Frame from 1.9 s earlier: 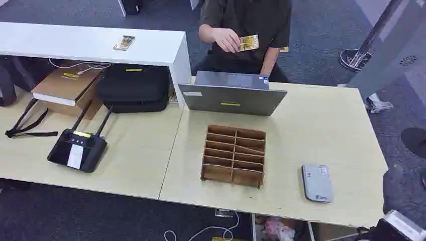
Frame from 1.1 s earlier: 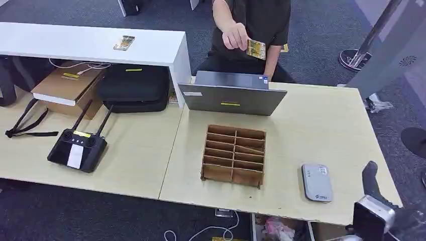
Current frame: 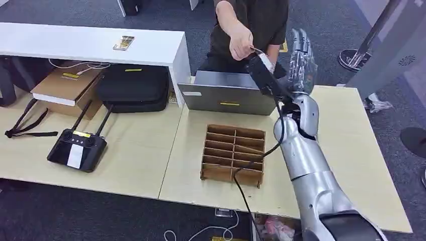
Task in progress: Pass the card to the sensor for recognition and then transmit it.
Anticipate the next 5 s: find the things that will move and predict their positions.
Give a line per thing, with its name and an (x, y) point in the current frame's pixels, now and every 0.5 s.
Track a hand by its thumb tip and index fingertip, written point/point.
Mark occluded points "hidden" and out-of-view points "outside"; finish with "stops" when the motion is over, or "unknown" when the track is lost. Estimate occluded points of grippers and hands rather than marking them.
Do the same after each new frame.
yellow printed card: (260, 53) (256, 55) (258, 53) (266, 45) (261, 51) (253, 61) (269, 68) (291, 75) (310, 83) (320, 98) (336, 109)
robot hand: (270, 73)/(294, 30) (256, 59)/(278, 15) (257, 59)/(276, 19) (263, 52)/(273, 34) (259, 56)/(267, 44) (252, 63)/(260, 53) (268, 69)/(277, 62) (290, 76)/(299, 70) (309, 84)/(318, 79) (319, 99)/(327, 94) (335, 110)/(344, 106)
human hand on the left: (253, 47)/(250, 53) (246, 53)/(242, 61) (248, 51)/(244, 59) (257, 44)/(253, 52) outside outside outside outside outside outside outside

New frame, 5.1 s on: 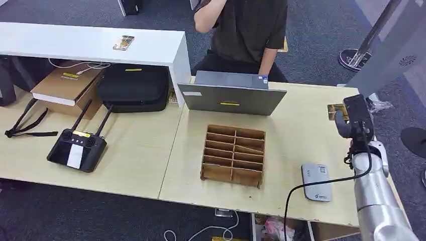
yellow printed card: (339, 112) (340, 140) (345, 139) (353, 133) (355, 162) (343, 168) (331, 174) (328, 176) stops
robot hand: (339, 113)/(347, 109) (339, 140)/(347, 137) (345, 139)/(352, 136) (353, 134)/(361, 130) (355, 162)/(362, 159) (342, 168)/(350, 165) (330, 174)/(338, 172) (328, 176)/(335, 173) (327, 175)/(335, 172) stops

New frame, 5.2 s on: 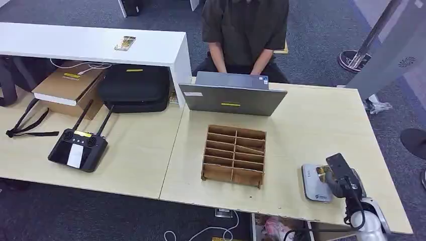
yellow printed card: (328, 174) (345, 172) (363, 170) (365, 162) (344, 144) (322, 127) (304, 101) (289, 71) (268, 53) (239, 61) (233, 64)
robot hand: (328, 173)/(335, 170) (346, 174)/(354, 168) (363, 175)/(374, 166) (365, 168)/(376, 158) (343, 150)/(353, 139) (321, 133)/(330, 121) (303, 108)/(312, 96) (288, 78)/(297, 67) (268, 60)/(275, 48) (240, 68)/(245, 58) (235, 71)/(241, 61)
human hand on the left: outside outside outside outside outside outside outside (248, 45)/(244, 50) (243, 50)/(238, 57) (230, 57)/(223, 67) (228, 58)/(220, 68)

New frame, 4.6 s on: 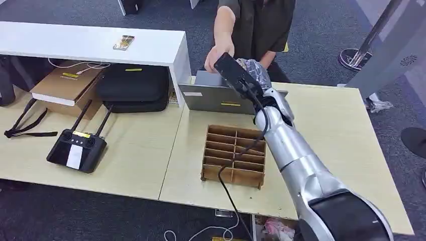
yellow printed card: (233, 63) (233, 64) (227, 60) (190, 44) (169, 37) stops
robot hand: (234, 70)/(239, 61) (235, 71)/(242, 62) (233, 83)/(247, 56) (233, 90)/(252, 52) (265, 82)/(294, 43) (315, 92)/(356, 52) (341, 127)/(381, 85) (355, 160)/(393, 116) (352, 193)/(389, 151) (336, 204)/(375, 170) (317, 210)/(357, 184)
human hand on the left: (228, 59)/(220, 69) (228, 58)/(220, 68) (223, 52)/(217, 60) (187, 36)/(183, 39) (167, 25)/(162, 25) (203, 42)/(200, 45) outside outside outside outside outside

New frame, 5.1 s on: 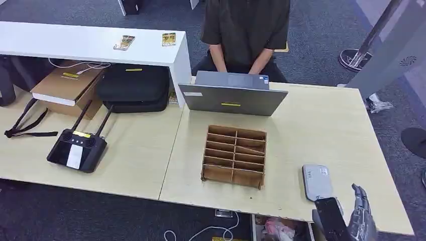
robot hand: (315, 211)/(353, 185) (296, 212)/(323, 172) (290, 199)/(300, 159) (276, 197)/(288, 157) (263, 194)/(275, 154) (250, 192)/(262, 151) (241, 198)/(252, 158) (247, 198)/(260, 160) (258, 187)/(275, 148) (240, 196)/(249, 156) (238, 195)/(247, 155)

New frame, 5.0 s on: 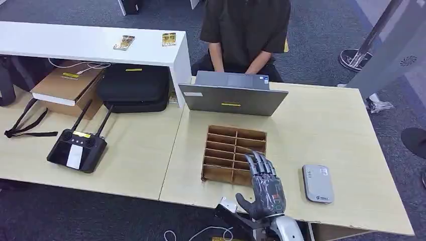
robot hand: (238, 195)/(247, 155) (238, 186)/(248, 146) (243, 183)/(254, 145) (251, 185)/(260, 148) (263, 187)/(263, 150) (258, 188)/(258, 150) (249, 187)/(251, 149) (242, 187)/(246, 150) stops

